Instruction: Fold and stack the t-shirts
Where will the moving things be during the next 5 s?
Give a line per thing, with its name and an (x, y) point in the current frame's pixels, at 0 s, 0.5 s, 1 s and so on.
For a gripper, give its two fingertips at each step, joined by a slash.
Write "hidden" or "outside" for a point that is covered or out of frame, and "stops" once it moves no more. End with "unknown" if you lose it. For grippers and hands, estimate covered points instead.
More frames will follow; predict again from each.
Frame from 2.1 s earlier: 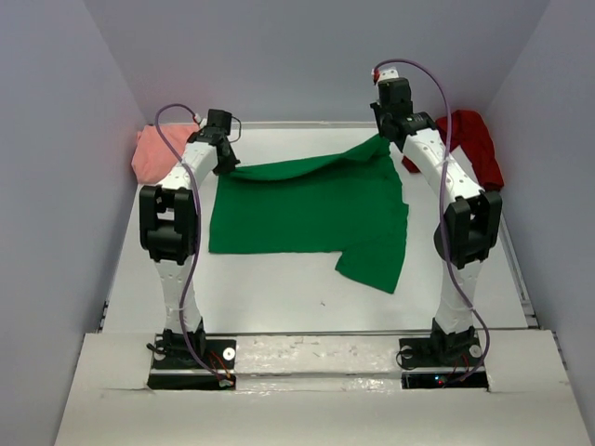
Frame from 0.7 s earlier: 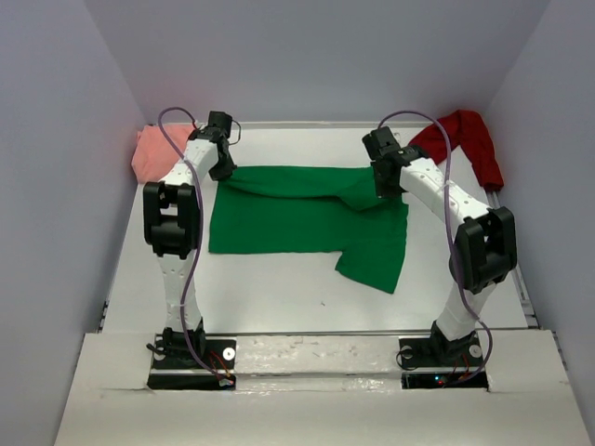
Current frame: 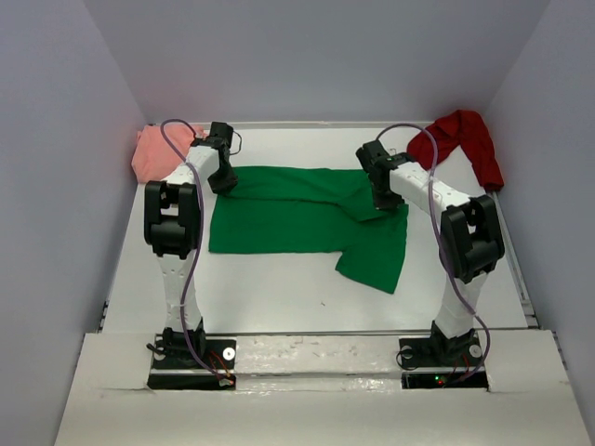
robot's left gripper: (221, 193)/(229, 190) (209, 199)/(229, 190) (231, 158)/(231, 158) (243, 173)/(243, 173) (240, 176)/(240, 176) (237, 185)/(237, 185) (225, 189)/(225, 189) (222, 188)/(222, 188) (221, 169)/(221, 169) (215, 172)/(219, 171) (217, 214)/(227, 210)
robot's right gripper: (392, 209)/(392, 209) (388, 211)/(395, 210) (387, 166)/(387, 166) (389, 156)/(389, 156) (392, 170)/(392, 170) (392, 182)/(392, 182) (389, 170)/(389, 170) (388, 170)/(388, 170) (389, 162)/(389, 162) (392, 160)/(406, 158) (395, 216)/(412, 219)

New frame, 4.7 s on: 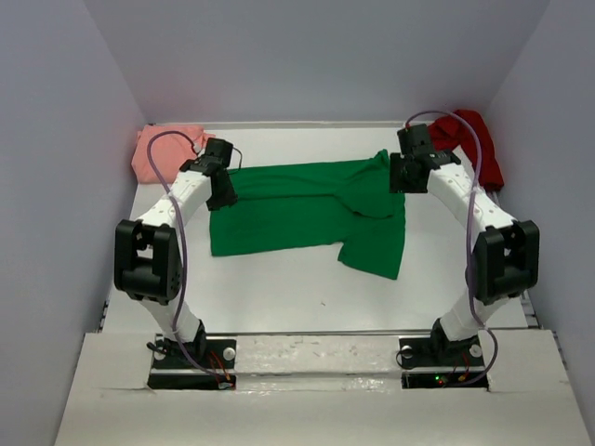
robot's left gripper: (220, 208)/(229, 205) (222, 232)/(231, 228) (219, 244)/(227, 239) (214, 251)/(222, 246) (207, 255)/(215, 249) (209, 262)/(217, 256) (212, 260)/(219, 254) (209, 257)/(216, 251) (210, 259)/(217, 253) (212, 255)/(217, 251) (217, 248)/(217, 248)
robot's right gripper: (395, 190)/(411, 190) (389, 231)/(405, 235) (389, 248)/(403, 255) (392, 256)/(404, 263) (393, 254)/(405, 262) (393, 252)/(405, 259) (397, 255)/(410, 262) (395, 255)/(408, 262) (394, 253)/(406, 260) (397, 255)/(410, 262) (395, 260)/(408, 267)

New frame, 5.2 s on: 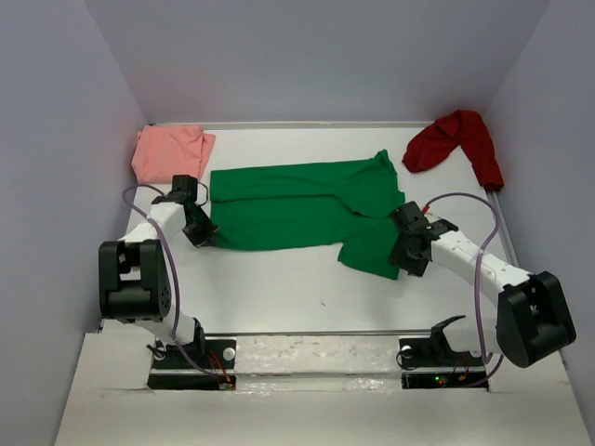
green t-shirt: (313, 211) (314, 210) (314, 210) (314, 208) (319, 192) (333, 186) (348, 218) (335, 230) (331, 167) (327, 199) (318, 241)
robot's left gripper: (215, 243)/(215, 243) (213, 241)/(213, 241) (212, 240)/(212, 240) (211, 239)/(211, 239) (188, 180)/(188, 180) (155, 143)/(155, 143) (102, 147)/(102, 147) (127, 112)/(127, 112) (106, 136)/(106, 136) (77, 163)/(77, 163) (155, 139)/(155, 139)
robot's right gripper: (394, 266)/(408, 272) (394, 270)/(404, 275) (394, 277)/(398, 279) (397, 273)/(397, 273) (427, 155)/(427, 155) (554, 77)/(554, 77) outside (526, 52)/(526, 52) (556, 62)/(556, 62) outside (471, 70)/(471, 70)

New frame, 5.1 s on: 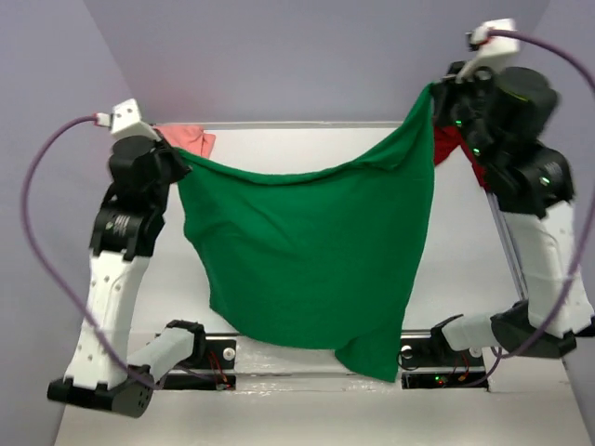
green t-shirt: (314, 245) (317, 202) (318, 195) (330, 191) (327, 245) (327, 269) (330, 281) (315, 311) (311, 338) (306, 261) (299, 162)
robot's left gripper: (175, 150)/(175, 150) (202, 164)/(202, 164) (212, 169)/(212, 169) (149, 148)/(149, 148) (153, 180)/(153, 180) (140, 183)/(140, 183) (143, 196)/(143, 196) (109, 244)/(109, 244) (130, 231)/(130, 231) (165, 140)/(165, 140) (138, 101)/(138, 101)
robot's right gripper: (435, 82)/(435, 82) (403, 109)/(403, 109) (397, 123)/(397, 123) (505, 102)/(505, 102) (514, 143)/(514, 143) (500, 155)/(500, 155) (528, 214)/(528, 214) (532, 256)/(532, 256) (540, 263)/(540, 263) (439, 112)/(439, 112) (455, 55)/(455, 55)

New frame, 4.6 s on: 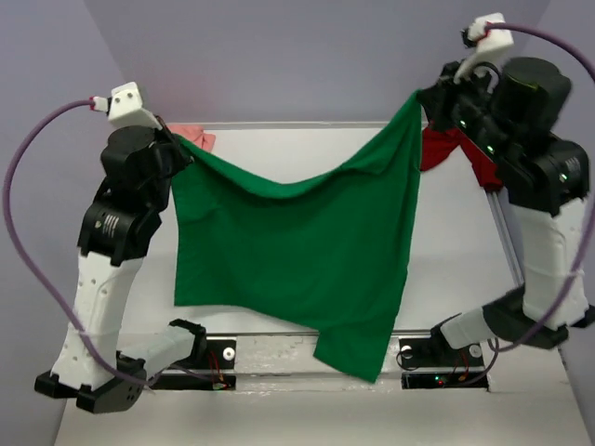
green t-shirt: (305, 242) (297, 138) (327, 176) (309, 200) (316, 142) (333, 137) (311, 196) (315, 137) (318, 167) (316, 167) (323, 166)
robot's left gripper: (174, 136)/(174, 136) (122, 104)/(122, 104) (92, 130)/(92, 130) (145, 78)/(145, 78) (172, 71)/(172, 71) (82, 79)/(82, 79) (167, 90)/(167, 90) (132, 73)/(132, 73) (162, 91)/(162, 91) (142, 80)/(142, 80) (122, 115)/(122, 115)
robot's right gripper: (424, 89)/(424, 89) (481, 53)/(481, 53) outside (481, 24)/(481, 24) (475, 23)/(475, 23) outside (480, 44)/(480, 44) (511, 36)/(511, 36) (497, 37)/(497, 37) (496, 36)/(496, 36) (572, 80)/(572, 80)

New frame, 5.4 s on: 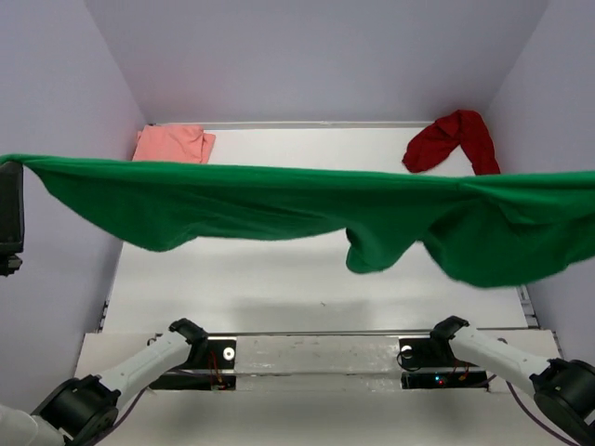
green t-shirt: (339, 210) (323, 246) (316, 254) (321, 229) (316, 215) (299, 214) (286, 200) (302, 157) (315, 137) (330, 222) (320, 244)
robot's left gripper: (26, 147)/(26, 147) (169, 132)/(169, 132) (210, 139)/(210, 139) (155, 139)/(155, 139) (141, 134)/(141, 134) (124, 143)/(124, 143) (116, 128)/(116, 128) (176, 63)/(176, 63) (97, 96)/(97, 96) (126, 130)/(126, 130) (229, 174)/(229, 174)
robot's right gripper: outside (489, 91)/(489, 91) (397, 99)/(397, 99) (488, 101)/(488, 101) (507, 96)/(507, 96) (513, 104)/(513, 104) (477, 87)/(477, 87) (417, 33)/(417, 33) (568, 53)/(568, 53) (550, 89)/(550, 89) (382, 143)/(382, 143)

